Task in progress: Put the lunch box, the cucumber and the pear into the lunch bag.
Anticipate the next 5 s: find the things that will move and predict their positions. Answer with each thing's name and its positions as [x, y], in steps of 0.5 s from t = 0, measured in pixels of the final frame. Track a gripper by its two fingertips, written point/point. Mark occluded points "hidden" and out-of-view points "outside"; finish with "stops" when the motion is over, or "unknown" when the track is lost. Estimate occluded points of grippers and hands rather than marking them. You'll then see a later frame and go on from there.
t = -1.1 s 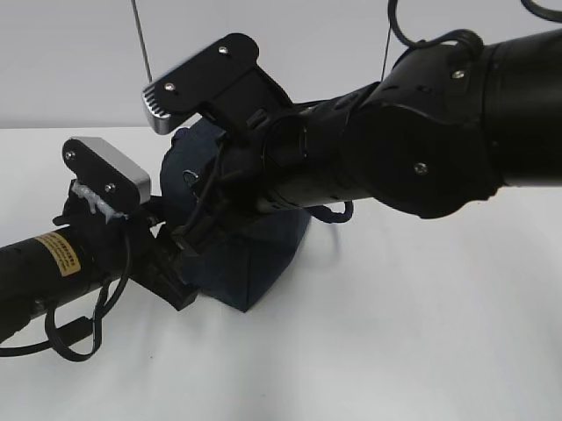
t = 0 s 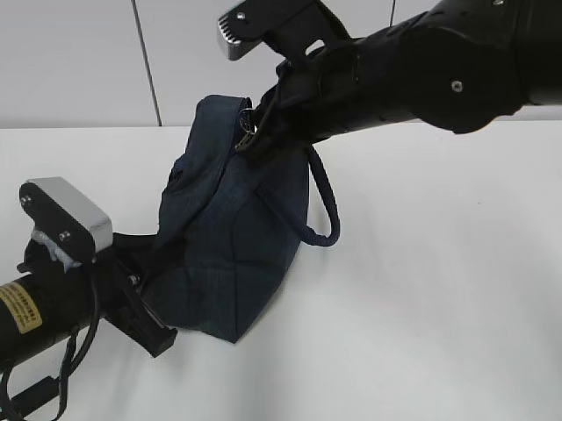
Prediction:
dark blue lunch bag: [231, 221] [215, 236] [203, 250] [203, 253] [199, 251] [195, 249] [193, 247] [195, 249] [205, 246] [160, 230] [141, 232]
robot's left gripper: [190, 252]/[191, 253] [171, 276]/[172, 277] [148, 302]/[149, 303] [147, 314]/[168, 329] [158, 206]/[185, 218] [149, 129]/[183, 131] [153, 143]/[185, 141] [190, 157]/[192, 157] [196, 151]/[197, 151] [170, 128]/[171, 128] [151, 128]/[182, 131]
robot's right gripper: [264, 122]/[265, 121] [248, 93]/[248, 93] [270, 112]/[271, 112] [274, 101]/[274, 101] [245, 116]/[245, 116] [241, 120]/[242, 120] [241, 121]/[242, 121] [241, 121]/[241, 121] [254, 108]/[255, 108] [254, 128]/[255, 128] [230, 84]/[266, 75]

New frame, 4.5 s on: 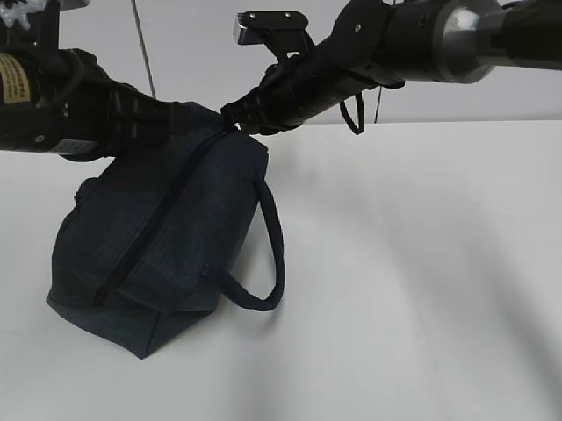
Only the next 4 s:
dark blue lunch bag: [161, 230] [141, 232] [130, 233] stops
robot's left gripper: [170, 128]/[171, 128] [152, 128]/[183, 131] [68, 148]/[104, 154] outside/[6, 137] outside outside stops
robot's right gripper: [255, 128]/[255, 128] [230, 83]/[265, 74] [291, 111]/[320, 102] [363, 110]/[398, 99] outside outside stops

